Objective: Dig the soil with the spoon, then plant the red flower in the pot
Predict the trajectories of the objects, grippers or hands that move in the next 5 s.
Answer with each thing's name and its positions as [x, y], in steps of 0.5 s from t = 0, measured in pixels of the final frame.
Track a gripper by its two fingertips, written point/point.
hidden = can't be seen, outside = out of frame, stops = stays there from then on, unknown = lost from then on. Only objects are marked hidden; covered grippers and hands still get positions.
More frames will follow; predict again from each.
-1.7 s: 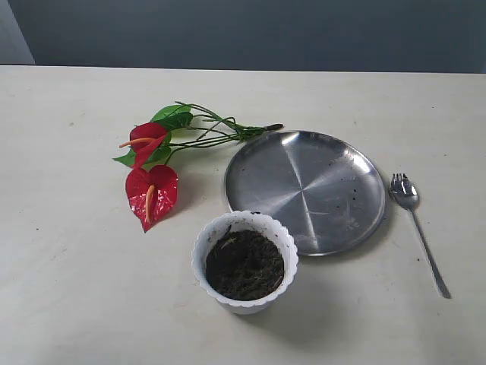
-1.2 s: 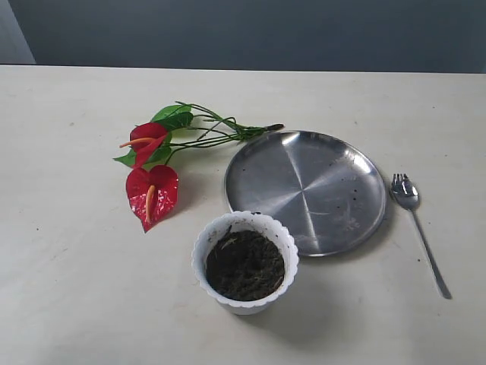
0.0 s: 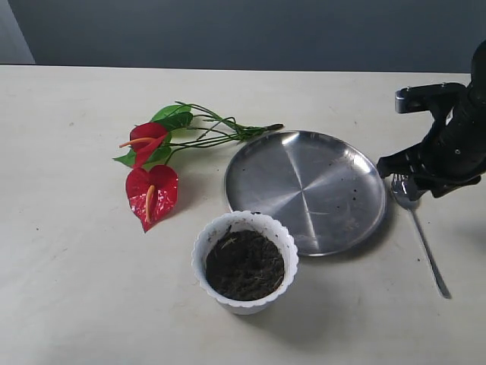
metal spork spoon: [419, 230] [419, 230] [419, 230] [419, 230] [419, 230] [419, 230] [419, 230] [419, 230] [419, 230] [419, 230] [447, 185]
robot's right gripper: [409, 194]/[434, 190] [402, 215]/[427, 212] [401, 219]/[424, 216] [402, 216]/[425, 213] [402, 215]/[424, 212] [410, 203]/[430, 200] [453, 50]/[484, 45] [407, 204]/[434, 201] [403, 216]/[428, 213] [411, 225]/[418, 224] [445, 209]/[448, 209]

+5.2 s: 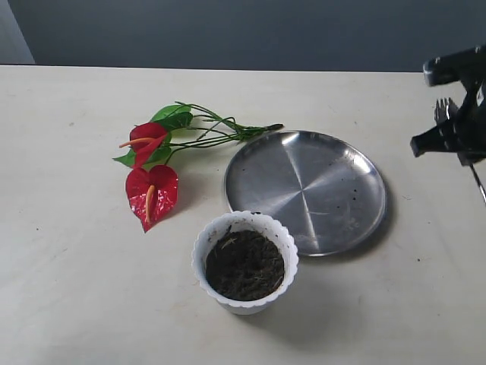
metal spork spoon: [466, 155] [423, 94] [329, 69] [320, 151] [309, 189] [294, 200] [285, 203] [281, 200] [270, 201] [279, 173] [309, 141]
robot's right gripper: [462, 154]/[465, 153] [414, 86]/[415, 82] [289, 87]/[288, 84] [300, 184]/[298, 182] [306, 193]/[303, 191] [287, 208]/[284, 207] [284, 206]/[281, 205] [265, 216]/[262, 215] [260, 218]/[258, 217] [279, 173]/[276, 172] [298, 147]/[299, 144]

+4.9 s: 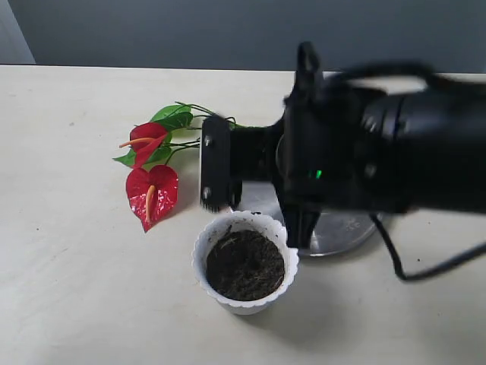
metal spork spoon: [305, 138] [325, 154] [331, 164] [329, 172] [326, 180] stops
red flower with green leaves: [178, 154] [178, 154] [178, 154] [178, 154] [178, 154] [178, 154] [178, 154] [178, 154] [162, 117] [152, 42] [188, 46]
robot's right gripper: [295, 163]/[295, 160] [332, 128]/[334, 126] [323, 179]/[325, 178] [315, 174]/[323, 169] [288, 104]/[307, 85] [280, 104]/[290, 80] [243, 132]/[253, 103] [231, 137]/[242, 107] [215, 120]/[216, 118] [183, 19]/[185, 18] outside

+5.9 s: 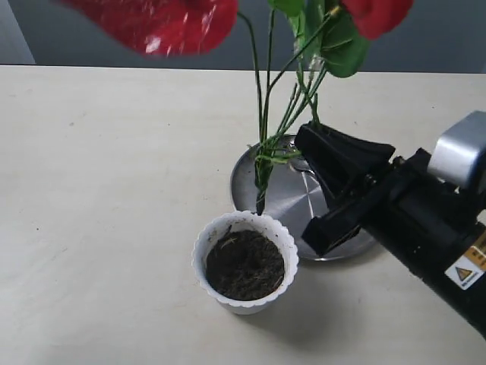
red flower with green leaves: [254, 53] [230, 84] [205, 114] [201, 117] [213, 133] [209, 139] [190, 144] [191, 144] [278, 131] [219, 154] [215, 166]
robot's right gripper: [303, 130]/[305, 129] [277, 182]/[278, 181] [264, 193]/[266, 192] [270, 210]/[272, 209] [283, 232]/[284, 231] [282, 237]/[284, 236] [282, 237]/[284, 236] [265, 230]/[266, 229] [300, 240]/[301, 239] [288, 257]/[290, 256] [292, 264]/[294, 263]

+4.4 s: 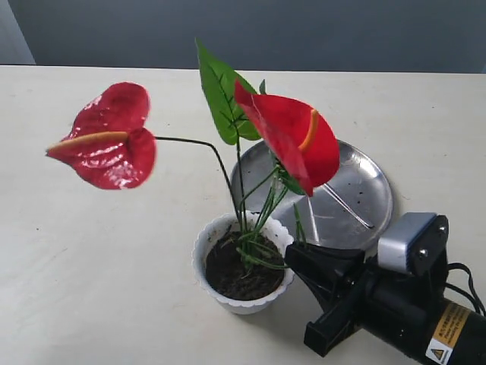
red flower with green leaves: [220, 152] [216, 164] [220, 172] [236, 178] [253, 183] [245, 190] [235, 202] [239, 199] stops
robot's right gripper: [288, 255]/[290, 254] [289, 265]/[291, 264] [292, 262]/[294, 261] [284, 271]/[297, 262] [274, 266]/[288, 257] [266, 274]/[292, 256] [269, 259]/[296, 241] [286, 277]/[313, 257] [294, 287]/[320, 264] [362, 275]/[364, 273] outside

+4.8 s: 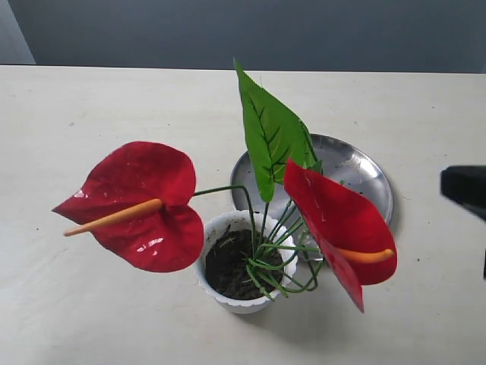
robot's right gripper: [451, 178]/[452, 178] outside outside outside [479, 238]/[479, 238] [481, 231]/[481, 231] [460, 201]/[460, 201] [445, 170]/[445, 170] outside outside outside

